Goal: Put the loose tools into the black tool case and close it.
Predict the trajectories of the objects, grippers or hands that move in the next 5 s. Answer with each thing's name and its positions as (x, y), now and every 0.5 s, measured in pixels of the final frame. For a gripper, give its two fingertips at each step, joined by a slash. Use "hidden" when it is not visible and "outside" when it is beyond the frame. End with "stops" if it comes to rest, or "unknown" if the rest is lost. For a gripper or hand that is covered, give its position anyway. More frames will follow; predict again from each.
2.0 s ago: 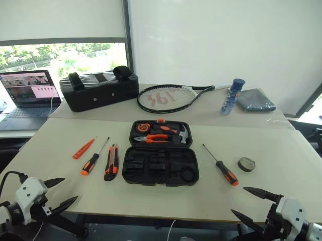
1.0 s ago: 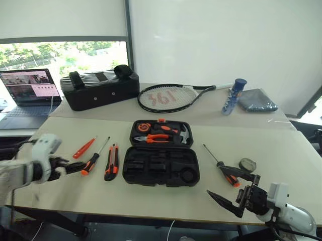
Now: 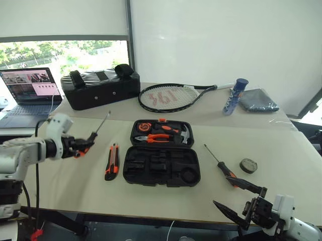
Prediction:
black and orange screwdriver: (89, 142) (147, 146) (150, 147) (150, 149) (152, 148) (153, 148) (154, 149) (154, 150) (153, 151) (151, 150) (151, 150)
left gripper: (89, 141)/(95, 144) (144, 142)/(142, 149) (146, 144)/(145, 150) (146, 146)/(144, 153) (148, 146)/(147, 154) (155, 143)/(153, 150) (155, 145)/(153, 149) (155, 146)/(153, 149) (154, 148)/(152, 150) (129, 137)/(132, 152) (115, 154)/(118, 175)
right gripper: (225, 177)/(213, 201) (239, 173)/(222, 194) (245, 172)/(225, 190) (241, 170)/(221, 187) (238, 170)/(219, 188) (236, 171)/(218, 188) (235, 171)/(216, 188) (234, 171)/(215, 188) (237, 169)/(218, 185) (254, 179)/(235, 194) (252, 173)/(235, 187)

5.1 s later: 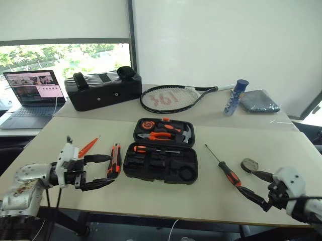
black and orange screwdriver: (226, 171) (224, 168) (217, 150) (193, 146) (173, 155) (174, 154) (173, 155) (171, 157) stops
orange voltage tester pen: (87, 148) (85, 148) (82, 149) (82, 148) (86, 147) (85, 147) (84, 147) (82, 148) stops
left gripper: (112, 158)/(115, 180) (119, 163)/(121, 186) (111, 164)/(117, 184) (109, 166)/(115, 187) (107, 169)/(115, 189) (107, 169)/(115, 189) (106, 168)/(115, 187) (106, 165)/(115, 184) (106, 163)/(115, 181) (101, 164)/(111, 181) (65, 173)/(79, 185)
right gripper: (251, 172)/(235, 186) (234, 170)/(223, 179) (220, 149)/(216, 156) (196, 143)/(193, 151) (178, 151)/(176, 158) (179, 150)/(177, 158) (178, 150)/(177, 159) (173, 150)/(173, 159) (169, 152)/(169, 155) (166, 153)/(166, 157) (185, 147)/(182, 159)

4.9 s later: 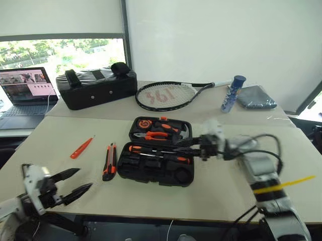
orange voltage tester pen: (81, 148) (83, 147) (84, 147) (85, 146) (99, 143) (127, 143) (143, 154) (144, 156) stops
left gripper: (80, 169)/(93, 183) (45, 168)/(63, 174) (68, 147)/(83, 153) (79, 145)/(90, 149) (98, 141)/(102, 146) (126, 140)/(127, 147) (140, 150)/(139, 156) (140, 152)/(139, 159) (140, 153)/(138, 159) (147, 145)/(143, 157) (146, 153)/(144, 156)
right gripper: (174, 144)/(173, 151) (208, 151)/(200, 174) (211, 149)/(200, 172) (207, 150)/(196, 173) (203, 154)/(194, 180) (201, 162)/(194, 188) (201, 168)/(193, 192) (202, 168)/(193, 192) (201, 166)/(192, 189) stops

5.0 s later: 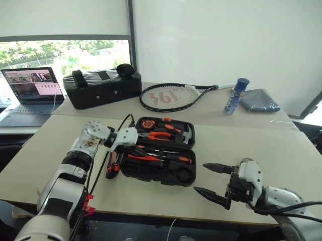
orange and black utility knife: (113, 161) (113, 161) (113, 161) (112, 162) (115, 160) (115, 160) (112, 161) (107, 160) (121, 141) (148, 163) (147, 168)
left gripper: (146, 153)/(144, 156) (145, 155)/(143, 158) (144, 161)/(142, 163) (61, 171)/(74, 181) (73, 159)/(90, 164) (99, 157)/(112, 160) (110, 156)/(120, 159) (108, 155)/(117, 157) (122, 135)/(127, 144) (151, 155)/(150, 169) (148, 163)/(144, 173)
right gripper: (202, 165)/(193, 187) (202, 166)/(193, 188) (202, 166)/(193, 188) (206, 163)/(197, 188) (204, 162)/(196, 187) (199, 160)/(192, 187) (197, 158)/(189, 185) (196, 157)/(188, 184) (201, 158)/(193, 185) (205, 162)/(196, 189) (205, 162)/(195, 188)

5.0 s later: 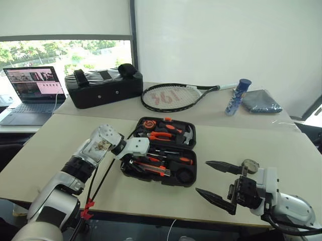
left gripper: (148, 163)/(144, 173) (150, 159)/(146, 170) (153, 155)/(149, 166) (155, 150)/(151, 163) (152, 162)/(150, 165) (152, 163)/(150, 166) (152, 164)/(150, 167) (153, 168)/(151, 171) (156, 167)/(154, 170) (128, 150)/(132, 166) (116, 156)/(118, 177)
right gripper: (205, 162)/(195, 188) (204, 161)/(194, 188) (202, 161)/(192, 187) (200, 160)/(190, 186) (200, 161)/(190, 187) (201, 163)/(192, 188) (201, 161)/(191, 187) (200, 161)/(191, 187) (202, 163)/(193, 188) (262, 188)/(245, 204) (266, 171)/(252, 189)

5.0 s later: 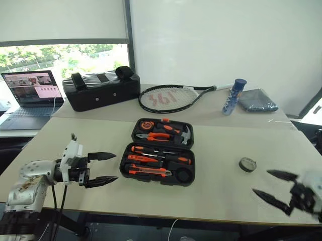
black and orange screwdriver: (148, 150) (151, 149) (150, 149) (150, 149) (151, 149) (151, 149) (150, 149) (151, 152) (153, 161) stops
black and orange screwdriver: (172, 159) (175, 158) (174, 158) (174, 158) (175, 158) (175, 158) (174, 158) (176, 161) (180, 170) stops
orange voltage tester pen: (143, 159) (146, 158) (144, 158) (145, 158) (146, 158) (145, 158) (144, 158) (145, 162) (148, 171) stops
orange and black utility knife: (146, 171) (149, 170) (148, 170) (148, 170) (149, 170) (149, 170) (148, 170) (150, 175) (153, 185) stops
black tape roll: (248, 165) (253, 167) (239, 167) (207, 170) (188, 172) (187, 173) (186, 174) (188, 178) (194, 189) stops
black tool case: (159, 152) (162, 152) (161, 152) (161, 151) (162, 151) (162, 151) (161, 151) (163, 155) (166, 163) stops
left gripper: (116, 156)/(118, 177) (129, 159)/(130, 183) (131, 163)/(132, 187) (130, 164)/(131, 187) (128, 164)/(129, 185) (126, 159)/(127, 173) (125, 155)/(125, 161) (125, 159)/(124, 163) (126, 169)/(125, 173) (130, 162)/(129, 165) (136, 150)/(135, 154)
right gripper: (266, 171)/(252, 189) (252, 164)/(244, 176) (237, 167)/(232, 173) (206, 171)/(202, 178) (188, 173)/(185, 180) (192, 168)/(190, 174) (196, 164)/(196, 168) (200, 166)/(200, 171) (205, 176)/(206, 180) (204, 168)/(204, 172) (201, 155)/(201, 159)

